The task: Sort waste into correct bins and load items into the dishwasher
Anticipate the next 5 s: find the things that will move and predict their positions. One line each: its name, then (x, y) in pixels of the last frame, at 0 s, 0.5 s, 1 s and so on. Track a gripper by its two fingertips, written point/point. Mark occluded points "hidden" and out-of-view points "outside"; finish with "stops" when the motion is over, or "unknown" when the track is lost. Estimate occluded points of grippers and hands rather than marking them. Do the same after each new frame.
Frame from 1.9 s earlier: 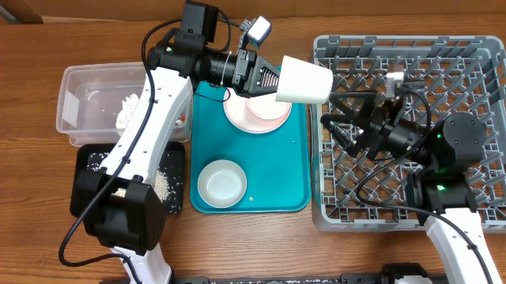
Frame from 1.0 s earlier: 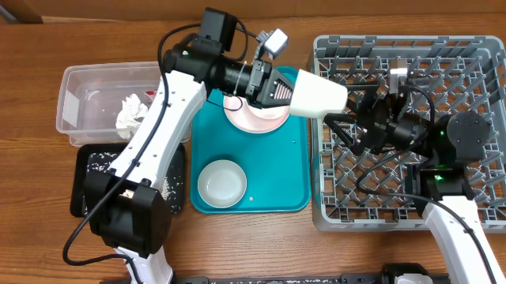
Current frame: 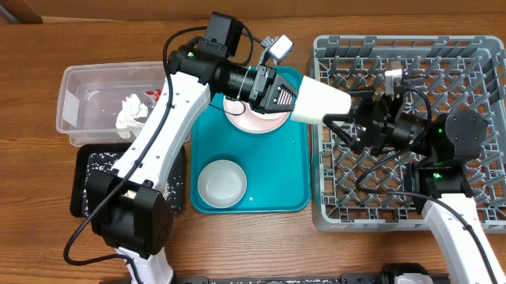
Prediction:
white cup: (320, 101) (320, 101) (320, 101) (325, 99) (338, 93) (366, 80) (346, 95) (352, 97) (351, 100) (351, 103) (348, 110)
robot's left gripper: (309, 104)/(309, 104) (309, 105)/(309, 105) (308, 100)/(310, 98) (280, 74)/(284, 69) (255, 68)/(265, 60) (237, 77)/(257, 65) (229, 80)/(252, 68) (225, 83)/(249, 71) (223, 86)/(247, 74) stops
robot's right gripper: (325, 115)/(328, 96) (325, 113)/(328, 98) (325, 112)/(328, 98) (324, 107)/(329, 98) (342, 93)/(357, 98) (360, 87)/(382, 92) (341, 99)/(364, 101) (345, 104)/(369, 106) (348, 101)/(372, 103) (347, 107)/(371, 110) (341, 111)/(364, 114)

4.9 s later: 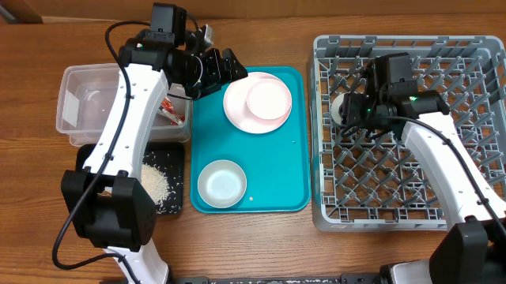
white cup: (349, 109) (345, 114) (341, 117) (341, 117) (341, 117) hidden (341, 117) stops
pink bowl: (268, 99) (268, 99) (268, 99) (268, 99) (268, 99) (268, 99) (268, 98) (267, 98) (267, 98) (265, 97) (270, 81)
robot's left gripper: (222, 86)/(247, 73) (221, 87)/(248, 73) (221, 87)/(247, 73) (211, 89)/(242, 74) (195, 80)/(226, 62) (148, 62)/(177, 38) (139, 64)/(170, 40) stops
robot's right gripper: (342, 111)/(365, 114) (337, 112)/(366, 115) (334, 105)/(365, 108) (321, 104)/(344, 106) (310, 103)/(315, 103) (252, 109)/(269, 103) (241, 102)/(262, 94) (243, 114)/(260, 107) (248, 118)/(260, 112) (258, 112)/(258, 112) (257, 98)/(257, 98)

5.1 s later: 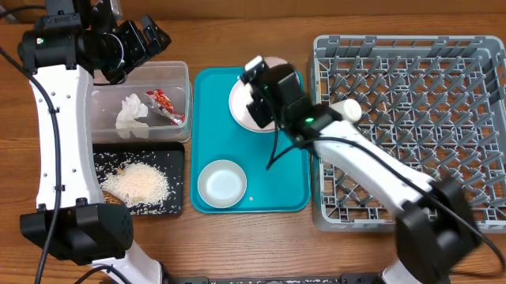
pink bowl: (271, 77) (332, 33) (372, 44) (371, 59) (376, 63) (382, 67) (382, 67) (382, 67) (384, 67) (389, 68) hidden
robot's right gripper: (254, 88)/(254, 88) (349, 30)/(349, 30) (377, 45)/(377, 45) (377, 50)/(377, 50) (381, 52)/(381, 52) (407, 52)/(406, 60) (443, 47)/(440, 54) (389, 42)/(395, 44) (378, 56)/(378, 56) (398, 62)/(398, 62) (378, 61)/(380, 61)

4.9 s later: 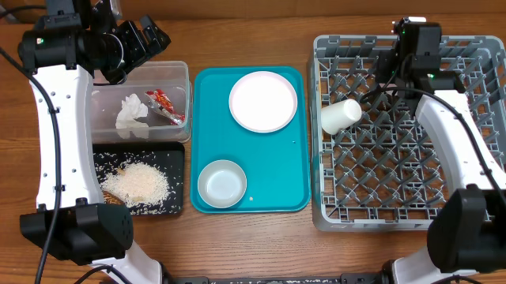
robot's right gripper: (392, 60)/(392, 60) (325, 84)/(337, 85) (265, 116)/(281, 112) (240, 125)/(256, 118) (233, 124)/(248, 116) (235, 134)/(252, 126) (237, 138)/(250, 131) (238, 132)/(251, 126) (228, 137)/(257, 122) (237, 128)/(247, 121) (241, 134)/(249, 128)

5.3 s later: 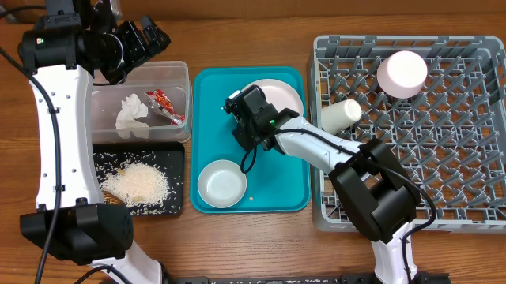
pink plate: (270, 109) (261, 98) (310, 86) (374, 72) (384, 74) (382, 77) (368, 85) stops
robot's right gripper: (245, 130)/(245, 130) (241, 122)/(241, 122) (297, 75)/(297, 75) (390, 59)/(391, 59) (387, 64)/(387, 64) (387, 64)/(388, 64) (388, 56)/(396, 62) (380, 57)/(391, 65) (312, 109)/(333, 108) (250, 170)/(271, 163) (243, 170)/(260, 165)

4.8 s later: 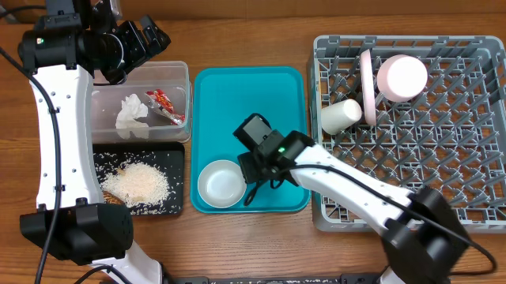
light grey bowl: (222, 184) (222, 184) (222, 184) (223, 185) (236, 170) hidden hidden hidden (465, 140) (452, 137) (417, 124)
robot's right gripper: (246, 169)/(267, 163) (244, 173)/(260, 169) (241, 183)/(255, 177) (245, 181)/(253, 178) (255, 175)/(255, 175) (370, 117)/(370, 117) (492, 123)/(493, 123) outside (497, 154)/(497, 154) (467, 157)/(468, 157) (422, 158)/(444, 169)

